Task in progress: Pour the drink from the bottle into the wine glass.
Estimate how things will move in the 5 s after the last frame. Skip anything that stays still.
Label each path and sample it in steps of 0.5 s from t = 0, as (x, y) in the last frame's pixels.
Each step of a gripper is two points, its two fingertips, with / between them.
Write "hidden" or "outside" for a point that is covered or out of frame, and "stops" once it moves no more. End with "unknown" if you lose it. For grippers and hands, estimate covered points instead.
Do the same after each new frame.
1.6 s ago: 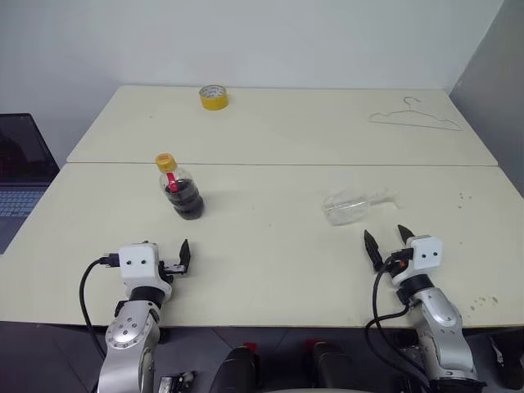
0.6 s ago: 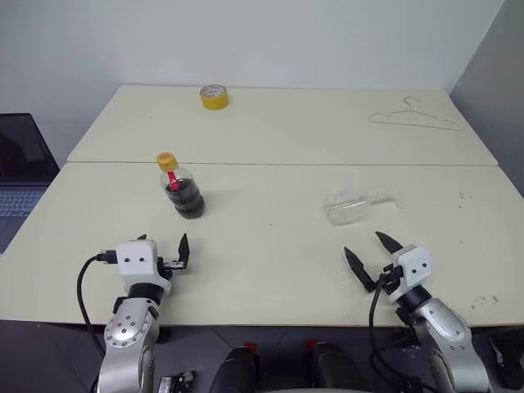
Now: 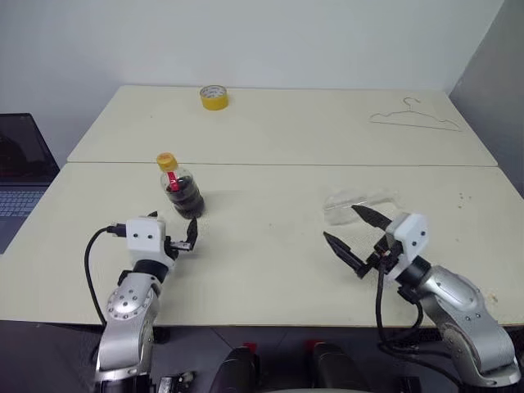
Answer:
plastic bottle of dark drink: (182, 191) (181, 190) (181, 190) (186, 190) (212, 192) (235, 192) (249, 194) stops
yellow bottle cap: (166, 161) (166, 161) (166, 160) (172, 161) (203, 165) (231, 167) (251, 171) (247, 170) (253, 173) stops
left gripper: (156, 211)/(196, 217) (160, 202)/(199, 208) (164, 193)/(201, 198) (172, 186)/(209, 192) (199, 189)/(228, 196) (223, 187)/(249, 196) (238, 188)/(261, 198) stops
right gripper: (323, 232)/(351, 205) (310, 226)/(336, 198) (297, 221)/(320, 190) (286, 214)/(308, 182) (282, 203)/(305, 169) (265, 188)/(290, 157) (246, 176)/(274, 149) (244, 175)/(255, 161) (239, 174)/(262, 151) (239, 174)/(257, 155) (241, 175)/(251, 161)

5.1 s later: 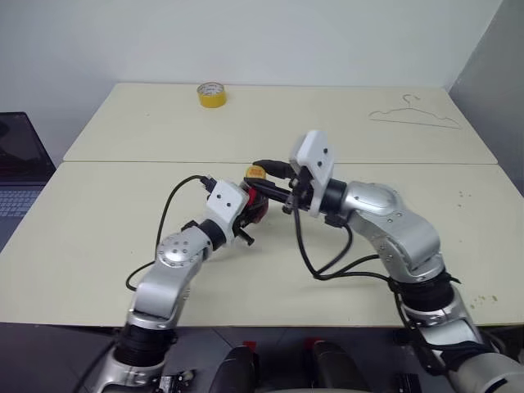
plastic bottle of dark drink: (253, 199) (251, 196) (249, 193) (248, 191) (246, 190) (244, 190) (243, 189) (242, 188) (242, 198) (244, 223) (243, 225)
yellow bottle cap: (255, 175) (254, 173) (253, 171) (252, 170) (249, 170) (247, 169) (246, 168) (246, 167) (246, 176) (252, 203) (254, 204)
left gripper: (242, 189)/(267, 203) (240, 188)/(264, 201) (238, 186)/(261, 199) (236, 185)/(258, 197) (234, 185)/(256, 196) (232, 184)/(254, 195) (231, 183)/(253, 194) (231, 183)/(252, 193) (234, 190)/(255, 203) (240, 213)/(257, 231) (239, 217)/(254, 235)
right gripper: (243, 179)/(253, 163) (239, 180)/(256, 158) (236, 181)/(259, 153) (232, 178)/(261, 148) (235, 169)/(256, 149) (243, 164)/(249, 155) (242, 168)/(251, 156) (240, 174)/(253, 159) (241, 183)/(250, 166) (250, 213)/(252, 190) (261, 219)/(263, 186)

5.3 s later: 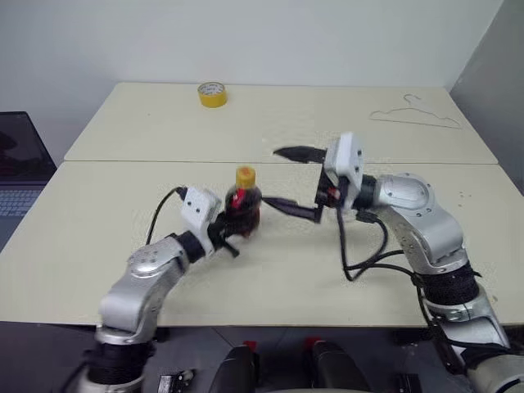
plastic bottle of dark drink: (243, 206) (235, 184) (237, 183) (239, 183) (239, 184) (236, 182) stops
yellow bottle cap: (246, 176) (237, 156) (240, 157) (242, 157) (242, 159) (237, 156) (238, 156) (241, 156) (238, 154) stops
left gripper: (234, 201)/(256, 214) (223, 183)/(245, 190) (226, 183)/(247, 190) (227, 183)/(249, 190) (227, 183)/(249, 191) (224, 182)/(245, 189) stops
right gripper: (260, 198)/(273, 151) (226, 158)/(258, 128) (229, 162)/(260, 130) (231, 161)/(261, 131) (235, 160)/(267, 131) (248, 156)/(280, 128) (233, 168)/(263, 134) (229, 158)/(261, 128) (253, 153)/(285, 126) (264, 154)/(296, 127) (232, 165)/(262, 130)

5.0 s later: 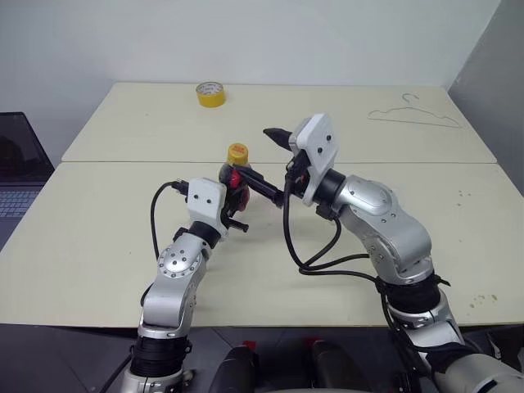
plastic bottle of dark drink: (235, 179) (236, 179) (237, 180) (238, 181) (239, 181) (237, 180) (237, 180) (238, 180) (241, 179) (245, 183) (251, 184)
yellow bottle cap: (237, 153) (238, 154) (240, 154) (242, 155) (242, 155) (241, 154) (241, 154) (243, 153) (247, 151) (277, 154) (360, 206)
left gripper: (223, 180)/(245, 188) (223, 180)/(245, 188) (225, 181)/(246, 189) (227, 181)/(248, 190) (227, 181)/(248, 190) (226, 181)/(247, 189) (226, 181)/(247, 189) (227, 180)/(248, 189) (229, 179)/(251, 187) (233, 181)/(255, 191) (240, 183)/(262, 193)
right gripper: (232, 165)/(263, 130) (223, 163)/(254, 133) (223, 162)/(254, 135) (231, 161)/(262, 135) (245, 159)/(276, 136) (253, 157)/(284, 134) (228, 163)/(258, 138) (228, 157)/(254, 138) (235, 153)/(250, 140) (265, 160)/(277, 143) (349, 206)/(362, 197)

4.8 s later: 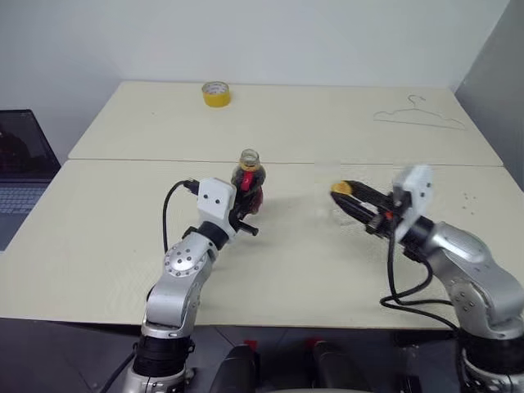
plastic bottle of dark drink: (248, 184) (258, 184) (252, 183) (194, 190) (180, 193) (179, 193) (185, 192) (178, 194) (174, 196) stops
yellow bottle cap: (341, 191) (396, 236) (400, 235) hidden hidden hidden hidden (398, 233) (398, 233) (398, 233) hidden
clear wine glass: (358, 205) (358, 205) (358, 205) (358, 205) (358, 205) (358, 205) (358, 205) (358, 205) (358, 205) (358, 205) (342, 193)
left gripper: (237, 183)/(259, 192) (246, 183)/(269, 194) (242, 182)/(264, 192) (180, 187)/(204, 192) (163, 191)/(197, 198) (163, 202)/(200, 209) (183, 238)/(218, 251) (240, 219)/(268, 242) (271, 207)/(295, 234) (277, 209)/(300, 237) (262, 216)/(285, 243)
right gripper: (330, 192)/(343, 181) (386, 234)/(401, 229) (382, 239)/(413, 227) (285, 213)/(308, 182) (258, 213)/(278, 178) (261, 219)/(279, 183) (312, 221)/(334, 189) (363, 207)/(389, 177) (378, 202)/(399, 172) (372, 205)/(383, 175) (350, 203)/(360, 182)

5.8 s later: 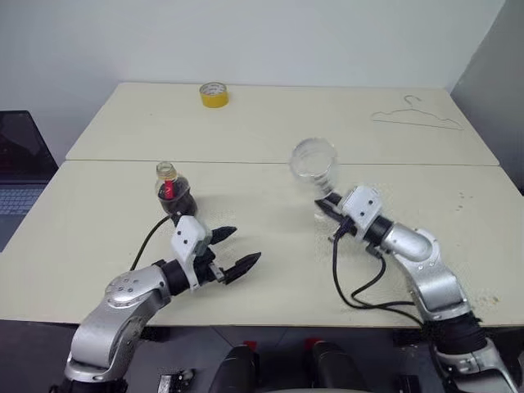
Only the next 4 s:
clear wine glass: (317, 174) (292, 199) (281, 214) (287, 211) (285, 213) stops
left gripper: (237, 228)/(261, 252) (227, 226)/(251, 252) (216, 219)/(242, 246) (196, 223)/(226, 244) (170, 229)/(206, 243) (156, 221)/(194, 231) (157, 203)/(194, 216) (161, 191)/(195, 205) (171, 192)/(193, 204)
right gripper: (314, 201)/(324, 193) (282, 223)/(293, 217) (265, 238)/(280, 233) (283, 249)/(300, 227) (307, 258)/(322, 223) (311, 255)/(325, 214) (308, 245)/(322, 199) (303, 232)/(317, 183) (300, 223)/(316, 176)

